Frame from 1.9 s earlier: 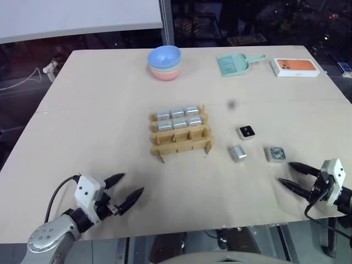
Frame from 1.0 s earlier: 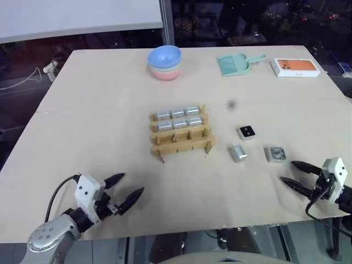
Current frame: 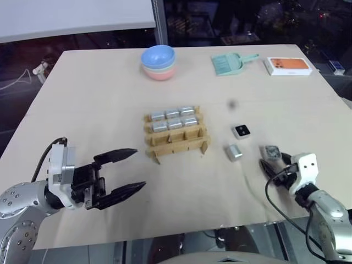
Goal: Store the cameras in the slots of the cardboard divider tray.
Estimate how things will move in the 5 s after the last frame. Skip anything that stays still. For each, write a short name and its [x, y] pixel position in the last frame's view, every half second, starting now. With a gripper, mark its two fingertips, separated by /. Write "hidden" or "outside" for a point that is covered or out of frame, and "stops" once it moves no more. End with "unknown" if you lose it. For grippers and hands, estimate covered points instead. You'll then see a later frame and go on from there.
small silver camera: [271, 153] [268, 152] [241, 130] [197, 139] [182, 142] [181, 146] [177, 136] [168, 125] [165, 128] [167, 132] [168, 134]
left gripper: [138, 150]/[146, 183] [141, 154]/[147, 187] [152, 141]/[164, 160] [173, 134]/[184, 150] [174, 136]/[185, 150] [181, 137]/[184, 145] [175, 129]/[178, 135] [164, 119]/[170, 126] [162, 122]/[167, 131] [163, 127]/[168, 135] [165, 129]/[170, 136]
right gripper: [279, 152]/[261, 160] [275, 150]/[259, 153] [245, 122]/[233, 137] [193, 129]/[195, 145] [177, 131]/[180, 147] [176, 134]/[181, 153] [198, 126]/[198, 155] [240, 139]/[239, 169] [264, 146]/[266, 176] [274, 148]/[277, 179] [274, 149]/[277, 180]

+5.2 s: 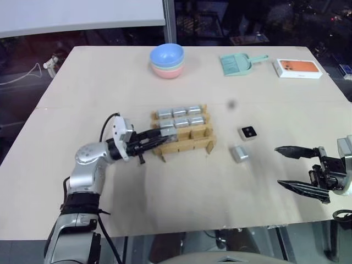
small silver camera: [169, 135] [168, 137] [166, 141] [164, 142] stops
small silver camera: [240, 154] [238, 154] [238, 154] [237, 153] [237, 152] [239, 151] [215, 142] [194, 134] [184, 133] [180, 135] [180, 136]
left gripper: [166, 129]/[171, 137] [162, 132]/[168, 141] [157, 129]/[163, 150] [150, 127]/[153, 150] [143, 128]/[145, 153] [136, 129]/[138, 156] [132, 134]/[134, 161] [126, 137]/[130, 165] [121, 140]/[127, 167] [121, 139]/[128, 166] [126, 136]/[132, 163]
right gripper: [274, 149]/[277, 181] [274, 150]/[276, 182] [273, 141]/[269, 169] [262, 137]/[252, 155] [251, 141]/[240, 154] [244, 145]/[233, 151] [214, 136]/[211, 145] [189, 128]/[191, 139] [177, 127]/[181, 138] [173, 128]/[178, 140] [193, 128]/[192, 140]

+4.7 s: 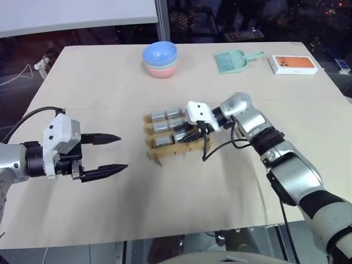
small silver camera with black face: hidden hidden [243, 131] [242, 124] [241, 113] [204, 118] [197, 123] [199, 119] [200, 120] [200, 123] [201, 125]
left gripper: [122, 139]/[129, 165] [130, 135]/[135, 161] [138, 131]/[141, 157] [150, 121]/[153, 145] [164, 107]/[170, 129] [189, 107]/[200, 122] [194, 113]/[202, 122] [196, 110]/[202, 116] [197, 112]/[204, 120] [198, 117]/[204, 125] [199, 118]/[206, 126]
right gripper: [174, 129]/[179, 141] [206, 128]/[201, 140] [238, 127]/[224, 138] [249, 118]/[234, 130] [246, 105]/[234, 118] [201, 108]/[199, 126] [194, 112]/[194, 132] [210, 105]/[203, 132] [253, 125]/[247, 152] [276, 137]/[273, 164] [277, 134]/[274, 160]

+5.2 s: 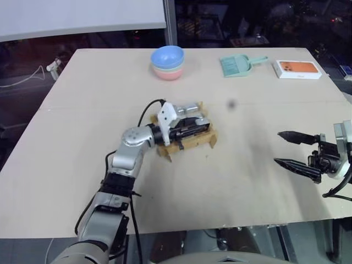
left gripper: [200, 118]/[207, 127] [198, 119]/[207, 136] [197, 119]/[208, 139] [196, 120]/[207, 134] [194, 121]/[203, 129] [194, 121]/[204, 130] [194, 121]/[205, 130] [195, 120]/[202, 126] [196, 119]/[200, 123] [169, 110]/[178, 131] [142, 128]/[148, 153]
right gripper: [277, 133]/[273, 159] [278, 132]/[273, 158] [278, 131]/[273, 157] [278, 130]/[273, 156] [278, 130]/[273, 155] [279, 129]/[273, 155] [279, 129]/[273, 155] [279, 129]/[272, 155] [279, 129]/[272, 155] [259, 120]/[253, 144] [218, 110]/[212, 129]

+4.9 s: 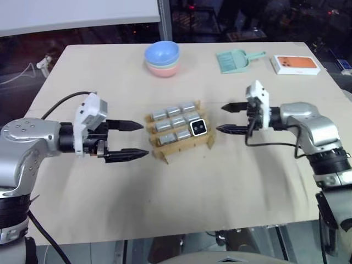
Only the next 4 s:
small silver camera: [167, 140] [164, 141] [161, 142] [158, 143] [157, 144] stops
small silver camera: [183, 135] [180, 136] [178, 138] [175, 140] [174, 141] stops
small silver camera with black face: [198, 128] [195, 128] [193, 131] [191, 133] [190, 135] [188, 135] [185, 139] [183, 137] [186, 139]
cardboard divider tray: [180, 131] [177, 131] [175, 133] [174, 135] [173, 136] stops
left gripper: [144, 127]/[149, 152] [135, 130]/[142, 156] [134, 130]/[141, 156] [133, 129]/[139, 155] [132, 129]/[138, 155] [133, 129]/[139, 155] [134, 129]/[139, 155] [133, 128]/[138, 153] [131, 124]/[137, 151]
right gripper: [221, 108]/[216, 128] [206, 120]/[199, 135] [203, 121]/[197, 136] [201, 121]/[195, 137] [197, 123]/[192, 141] [194, 126]/[187, 144] [191, 130]/[188, 137] [189, 129]/[185, 136] [193, 133]/[180, 143]

